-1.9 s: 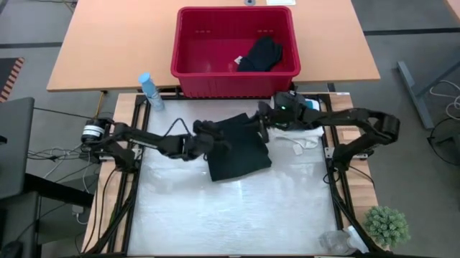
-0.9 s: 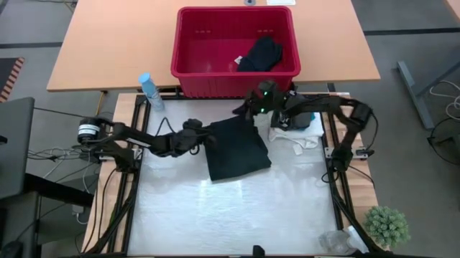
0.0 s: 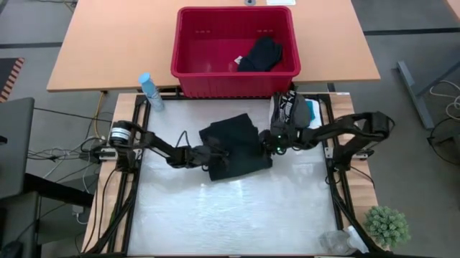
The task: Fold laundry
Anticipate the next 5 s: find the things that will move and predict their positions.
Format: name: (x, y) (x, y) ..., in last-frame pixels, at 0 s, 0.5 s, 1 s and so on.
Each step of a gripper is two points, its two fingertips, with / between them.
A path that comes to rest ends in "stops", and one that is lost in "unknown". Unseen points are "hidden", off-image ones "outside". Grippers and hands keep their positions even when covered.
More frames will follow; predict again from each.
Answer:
folded black trousers: (236, 148) (237, 148) (237, 148) (237, 148) (237, 148) (237, 148) (237, 148) (237, 149) (242, 157) (250, 176) (252, 180)
robot's left gripper: (233, 150)/(233, 150) (235, 149)/(235, 149) (237, 155)/(237, 155) (237, 165)/(237, 165) (238, 137)/(238, 137) (248, 113)/(249, 114) (257, 106)/(261, 109) (246, 132)/(247, 133) (247, 153)/(247, 153) (267, 167)/(267, 167) (267, 113)/(269, 114)
robot's right gripper: (252, 154)/(252, 154) (252, 155)/(252, 154) (253, 165)/(253, 164) (253, 170)/(253, 169) (255, 142)/(255, 141) (280, 125)/(281, 123) (289, 115)/(293, 113) (283, 126)/(286, 124) (283, 122)/(285, 120) (286, 117)/(289, 115) (294, 114)/(298, 113)

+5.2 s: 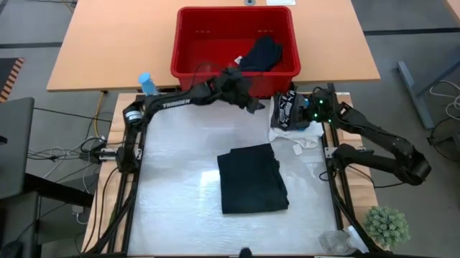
stack of folded grey, blue and white clothes: (295, 122) (295, 122) (295, 122) (295, 122) (295, 122) (295, 122) (276, 121) (254, 124) (245, 126) stops
red plastic laundry basket: (236, 52) (236, 52) (236, 52) (236, 52) (236, 52) (236, 52) (231, 48) (231, 52) (229, 54) (217, 61) (222, 60)
dark garment with white tag: (260, 56) (260, 56) (260, 56) (260, 56) (260, 56) (260, 56) (259, 53) (259, 58) (258, 61) (252, 70) (253, 65)
robot's left gripper: (262, 105)/(265, 107) (257, 105)/(263, 106) (264, 109)/(272, 109) (268, 109)/(277, 107) (268, 114)/(276, 112) (260, 119)/(267, 117) (228, 100)/(237, 100) (221, 106)/(229, 106) (209, 106)/(218, 108) (206, 98)/(213, 101) (208, 105)/(216, 107)
robot's right gripper: (291, 112)/(295, 111) (297, 95)/(301, 96) (297, 97)/(302, 97) (300, 104)/(305, 104) (300, 112)/(305, 111) (299, 125)/(304, 124) (278, 123)/(282, 121) (255, 132)/(258, 128) (248, 125)/(252, 121) (257, 131)/(260, 127) (250, 123)/(254, 120)

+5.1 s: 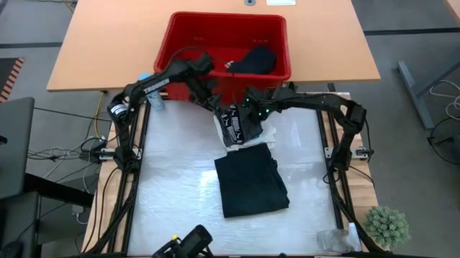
folded black trousers: (251, 181) (251, 181) (251, 181) (252, 181) (256, 181) (259, 181) (277, 178) stops
stack of folded grey, blue and white clothes: (245, 126) (245, 126) (245, 126) (245, 126) (245, 126) (246, 126) (248, 125) (248, 125) (248, 125) (249, 125) (233, 133)
red plastic laundry basket: (224, 59) (229, 53) stops
dark garment with white tag: (253, 63) (252, 55) stops
robot's left gripper: (212, 109)/(220, 110) (220, 118)/(226, 116) (221, 116)/(225, 112) (214, 121)/(215, 117) (216, 118)/(216, 118) (212, 132)/(211, 136) (207, 137)/(209, 145) (209, 134)/(215, 143) (221, 131)/(227, 134) (216, 129)/(222, 131) (215, 132)/(222, 133)
robot's right gripper: (251, 121)/(255, 118) (259, 103)/(264, 102) (262, 91)/(266, 89) (272, 110)/(275, 106) (265, 154)/(264, 150) (264, 178)/(265, 174) (288, 171)/(292, 168) (277, 151)/(281, 148) (277, 112)/(282, 111) (274, 119)/(279, 118) (247, 131)/(250, 128)

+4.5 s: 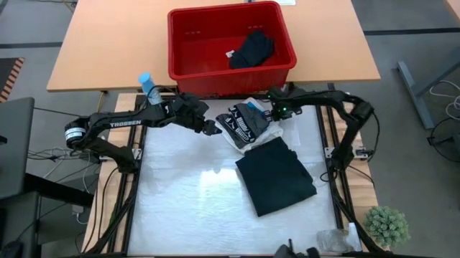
folded black trousers: (276, 177) (276, 177) (276, 177) (276, 176) (275, 166) (277, 137) (277, 133) stops
stack of folded grey, blue and white clothes: (249, 125) (233, 133) (217, 140) (213, 142) (213, 140) (213, 135) (214, 136) (215, 139) (216, 143) (211, 160) (209, 162)
robot's left gripper: (216, 129)/(222, 131) (215, 132)/(222, 133) (209, 123)/(215, 123) (205, 118)/(211, 118) (205, 127)/(211, 127) (198, 131)/(205, 132) (195, 140)/(202, 142) (196, 149)/(203, 151) (188, 151)/(196, 153) (177, 153)/(186, 152) (174, 149)/(181, 149)
robot's right gripper: (274, 119)/(279, 118) (247, 131)/(250, 128) (253, 126)/(256, 121) (278, 159)/(279, 155) (273, 154)/(276, 150) (279, 125)/(283, 124) (262, 107)/(266, 105) (231, 117)/(234, 114) (235, 143)/(237, 139) (225, 164)/(226, 159) (256, 134)/(258, 130)

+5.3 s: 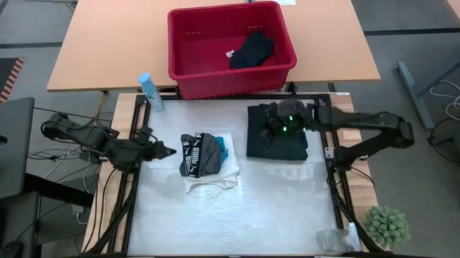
robot's left gripper: (170, 151)/(177, 150) (173, 159)/(180, 155) (168, 153)/(174, 152) (178, 161)/(184, 159) (175, 159)/(182, 156) (174, 158)/(181, 155) (176, 160)/(183, 155) (180, 160)/(188, 156) (185, 160)/(192, 156) (186, 159)/(193, 155) (185, 163)/(193, 161)
robot's right gripper: (251, 131)/(253, 128) (241, 140)/(243, 137) (253, 152)/(258, 149) (245, 154)/(251, 154) (232, 156)/(239, 156) (228, 158)/(237, 158) (233, 151)/(242, 152) (235, 149)/(245, 150) (229, 150)/(240, 149) (223, 158)/(233, 156) (226, 161)/(236, 158)

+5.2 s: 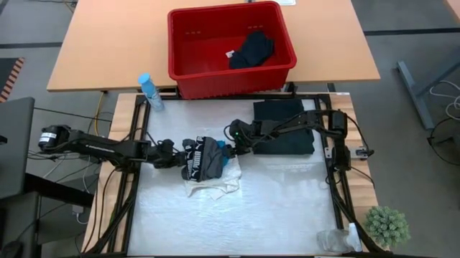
stack of folded grey, blue and white clothes: (211, 166) (212, 165) (212, 165) (213, 166) (221, 157) (227, 148) (246, 137) (266, 131) (285, 126) stops
robot's left gripper: (179, 165)/(188, 164) (184, 162)/(193, 161) (189, 163)/(196, 162) (196, 159)/(197, 159) (207, 152)/(207, 151) (212, 141)/(213, 140) (230, 129)/(230, 128) (251, 116)/(251, 115) (268, 121)/(269, 120) (262, 120)/(264, 119) (257, 119)/(261, 118)
robot's right gripper: (226, 161)/(236, 158) (226, 161)/(235, 158) (225, 160)/(234, 158) (226, 162)/(228, 162) (231, 155)/(232, 154) (238, 148)/(240, 147) (254, 138)/(255, 137) (282, 118)/(284, 117) (300, 123)/(301, 123) (299, 120)/(302, 119) (301, 119)/(305, 117)

